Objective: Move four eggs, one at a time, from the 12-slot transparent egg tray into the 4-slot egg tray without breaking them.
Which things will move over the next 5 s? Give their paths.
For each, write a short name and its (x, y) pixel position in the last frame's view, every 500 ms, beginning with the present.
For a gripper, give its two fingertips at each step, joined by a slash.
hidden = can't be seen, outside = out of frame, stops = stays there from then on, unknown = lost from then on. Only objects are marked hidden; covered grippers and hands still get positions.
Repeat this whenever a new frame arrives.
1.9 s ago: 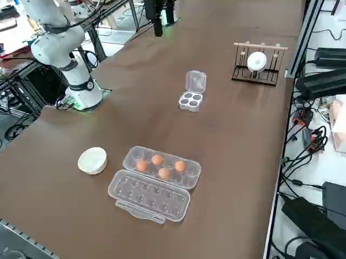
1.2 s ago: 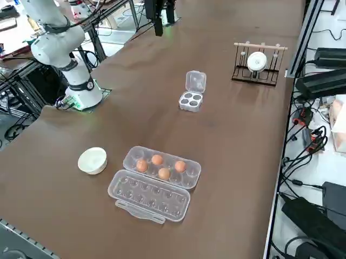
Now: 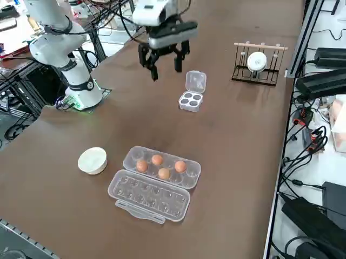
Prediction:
gripper: (154, 79)/(179, 72) (150, 105)/(174, 103) (142, 124)/(163, 127) (146, 140)/(166, 144) (147, 148)/(165, 152) (148, 154)/(166, 159) (150, 156)/(167, 161) (151, 157)/(167, 162) stops

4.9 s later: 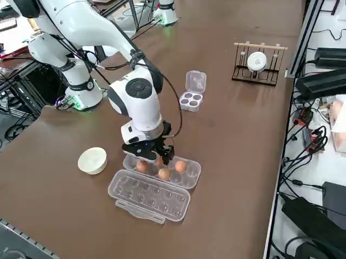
brown egg: (157, 160) (157, 160) (157, 160) (157, 160) (157, 160) (157, 159) (159, 145) (167, 123) (186, 93) (196, 83) (199, 81)
gripper: (150, 158)/(166, 164) (150, 158)/(165, 165) (150, 158)/(165, 165) (151, 158)/(164, 165) (152, 159)/(163, 164) (152, 158)/(163, 164) (150, 150)/(162, 156) (160, 119)/(173, 123) (181, 89)/(194, 91) (193, 81)/(205, 85) (196, 78)/(206, 82)

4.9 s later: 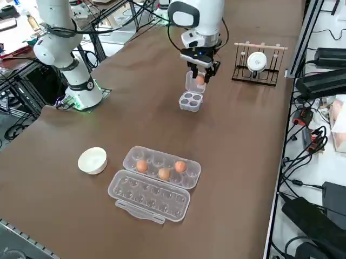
brown egg: (201, 80) (196, 84) (192, 88) (191, 91) (190, 91) (189, 92) (188, 92) (188, 93) (188, 93) (188, 94) hidden
gripper: (196, 78)/(206, 82) (192, 82)/(201, 86) (189, 87)/(198, 92) (187, 89)/(196, 93) (186, 89)/(195, 93) (186, 90)/(194, 95) (185, 91)/(193, 95) (184, 91)/(193, 95) (183, 86)/(198, 93) (182, 76)/(199, 82) (178, 87)/(199, 91)

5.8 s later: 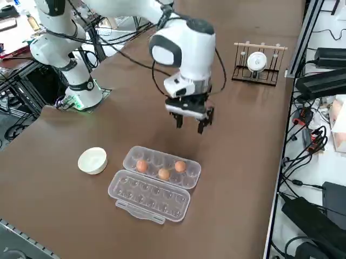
brown egg: (181, 166) (181, 166) (181, 166) (181, 166) (181, 166) (181, 166) (181, 166) (181, 166) (181, 166) (182, 159) (184, 149)
gripper: (179, 126)/(200, 132) (177, 149)/(198, 156) (174, 159)/(194, 167) (175, 163)/(195, 170) (175, 162)/(195, 170) (175, 161)/(193, 170) (172, 162)/(190, 171) (171, 163)/(189, 173) (171, 164)/(188, 172) (175, 165)/(186, 171) (176, 159)/(187, 165)

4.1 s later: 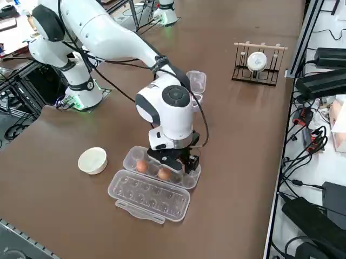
brown egg: (181, 166) (183, 156) (185, 146) (188, 134) (193, 115) (197, 97) (201, 83) (201, 83) (200, 86) (197, 90) (196, 93)
gripper: (172, 164)/(188, 172) (175, 165)/(187, 171) (176, 155)/(188, 161) (184, 127)/(197, 132) (199, 94)/(211, 97) (198, 85)/(209, 88) (196, 82)/(207, 85) (197, 83)/(207, 85) (196, 87)/(205, 90) (193, 91)/(203, 93) (193, 92)/(202, 95)

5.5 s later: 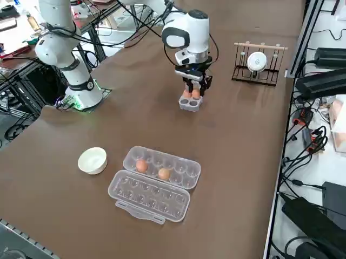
gripper: (192, 92)/(202, 96) (189, 90)/(205, 95) (186, 83)/(204, 87) (173, 92)/(193, 97) (156, 114)/(177, 119) (138, 139)/(159, 143) (133, 152)/(153, 155) (131, 159)/(151, 161) (131, 161)/(151, 164) (132, 163)/(151, 166) (132, 164)/(150, 167)

